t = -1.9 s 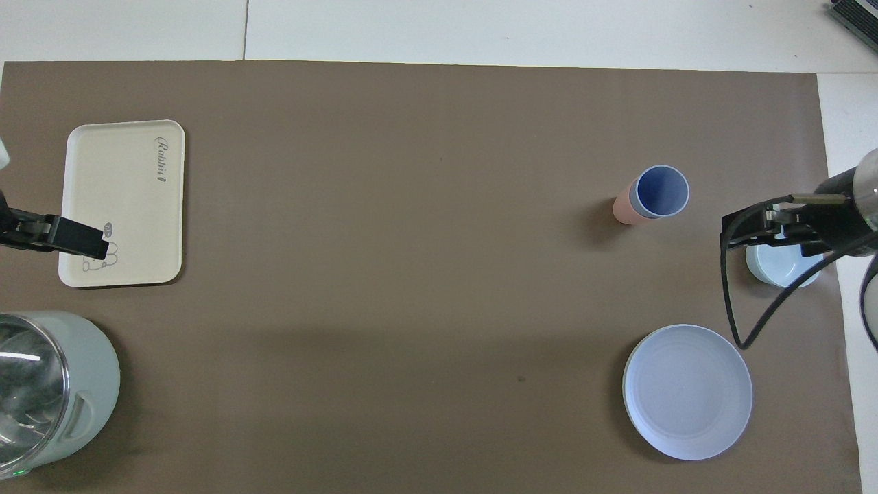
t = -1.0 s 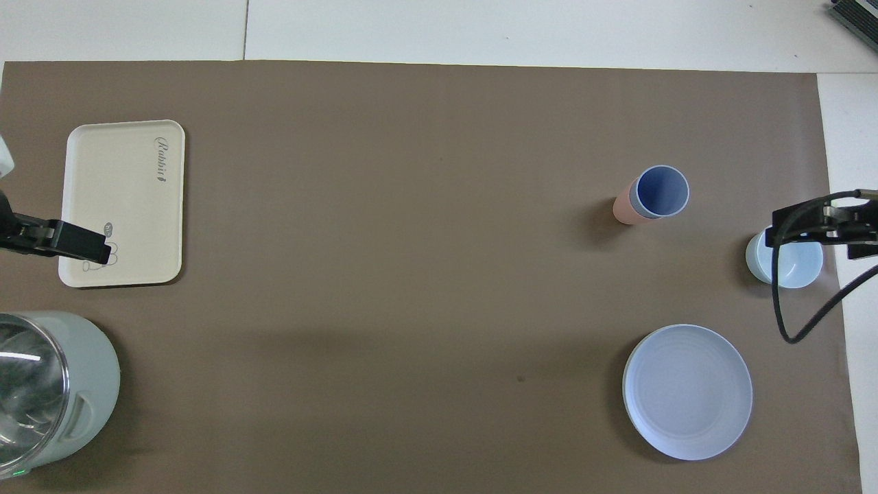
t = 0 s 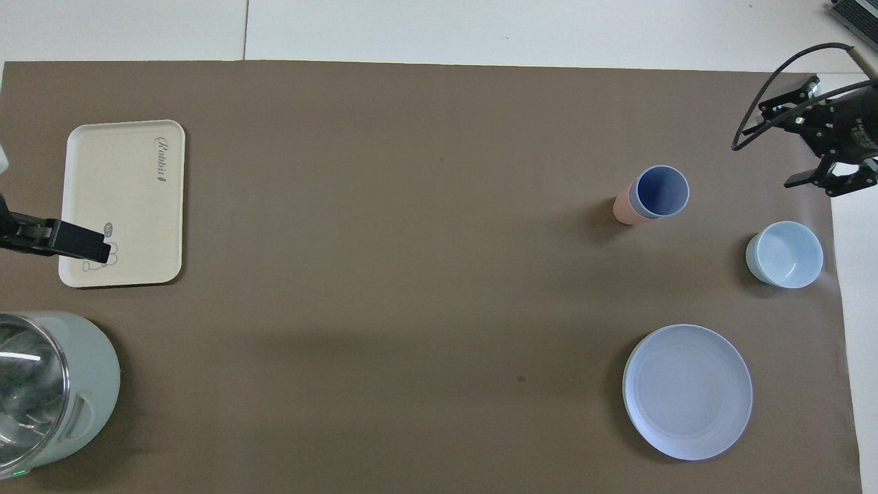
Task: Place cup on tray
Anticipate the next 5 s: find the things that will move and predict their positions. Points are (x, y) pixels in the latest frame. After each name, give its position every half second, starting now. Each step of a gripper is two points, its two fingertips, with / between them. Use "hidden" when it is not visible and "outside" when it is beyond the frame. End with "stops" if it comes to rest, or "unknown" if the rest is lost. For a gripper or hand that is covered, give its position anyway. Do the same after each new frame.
blue cup: (654, 195) (654, 195) (654, 195) (654, 195) (654, 195) (654, 195) (651, 194) (640, 200) (625, 220) (597, 234) (513, 240)
pink cup: (641, 202) (641, 202) (641, 202) (641, 202) (641, 202) (640, 201) (638, 200) (629, 203) (620, 219) (594, 231) (519, 238)
robot's left gripper: (102, 253)/(27, 245) (101, 253)/(27, 245) (103, 254)/(29, 246) (104, 254)/(30, 247) (106, 254)/(31, 248) (107, 256)/(32, 249) (107, 256)/(33, 250) (108, 257)/(34, 251) (108, 253)/(33, 249) (154, 224)/(90, 240) (300, 210)/(241, 237)
robot's right gripper: (786, 177)/(748, 129) (727, 169)/(699, 124) (703, 183)/(683, 140) (667, 214)/(652, 171) (661, 224)/(645, 180) (652, 222)/(638, 179) (639, 214)/(633, 171) (627, 225)/(619, 183) (610, 243)/(600, 204) (567, 255)/(554, 213) (498, 265)/(488, 219)

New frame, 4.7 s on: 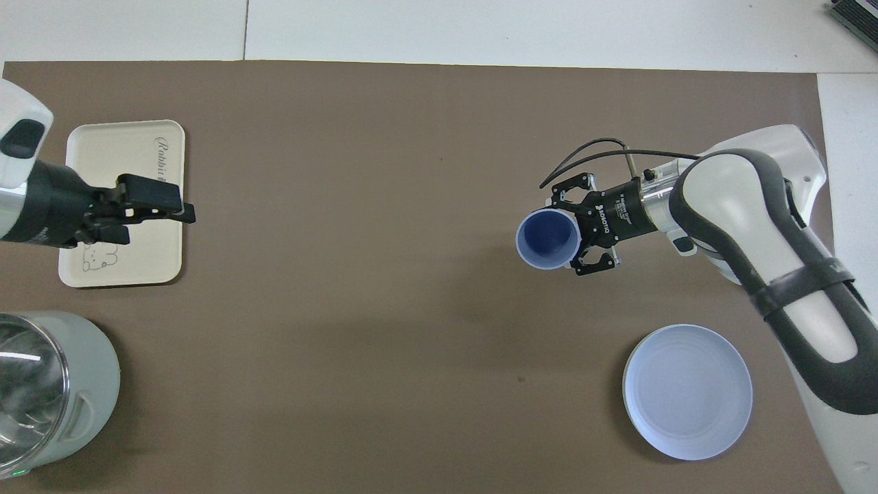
blue cup: (549, 239) (496, 240) (437, 241) (428, 240) (426, 232) (339, 220) (232, 206) (126, 193) (112, 198) stops
pink cup: (551, 236) (503, 239) (452, 240) (444, 239) (448, 237) (496, 234) (554, 231) (612, 228) (621, 229) (623, 230) (627, 224)
robot's left gripper: (189, 213)/(128, 234) (343, 220)/(284, 248) (408, 222)/(354, 250) (415, 226)/(387, 241) (408, 235)/(403, 238) (328, 212)/(324, 214) (190, 194)/(186, 196) (81, 196)/(78, 197) (79, 197)/(76, 198) (96, 195)/(76, 200) (80, 200)/(17, 198)
robot's right gripper: (547, 260)/(534, 216) (476, 268)/(468, 221) (443, 269)/(439, 221) (442, 269)/(438, 219) (445, 264)/(442, 214) (460, 258)/(457, 209) (554, 257)/(543, 211) (606, 255)/(597, 212) (607, 254)/(598, 213) (612, 251)/(606, 210) (613, 245)/(608, 203)

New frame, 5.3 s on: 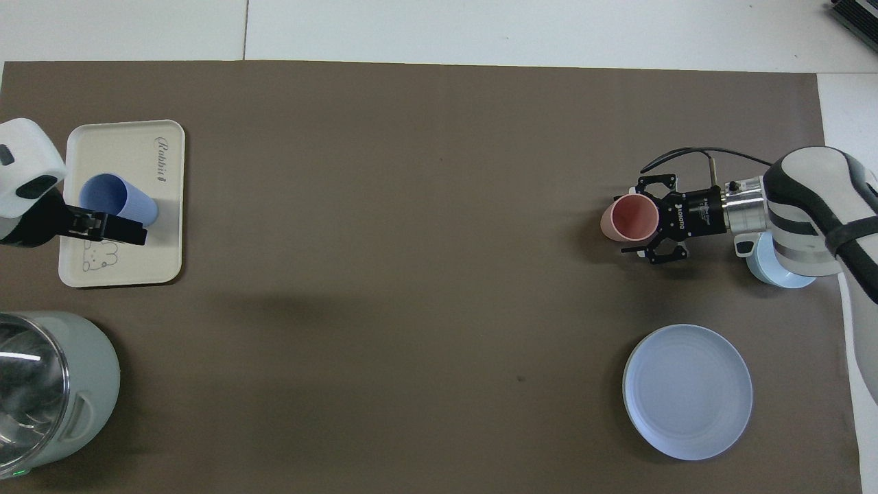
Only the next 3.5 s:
pink cup: (630, 218) (636, 227) (639, 235) stops
robot's left gripper: (134, 234)/(71, 226) (195, 253)/(131, 246) (122, 249)/(46, 243) (119, 244)/(44, 235) stops
robot's right gripper: (620, 248)/(613, 201) (655, 250)/(631, 211) (693, 221)/(651, 197) (705, 192)/(651, 187) (776, 198)/(708, 198) (875, 210)/(795, 212) (860, 224)/(780, 228) (857, 229)/(778, 234)

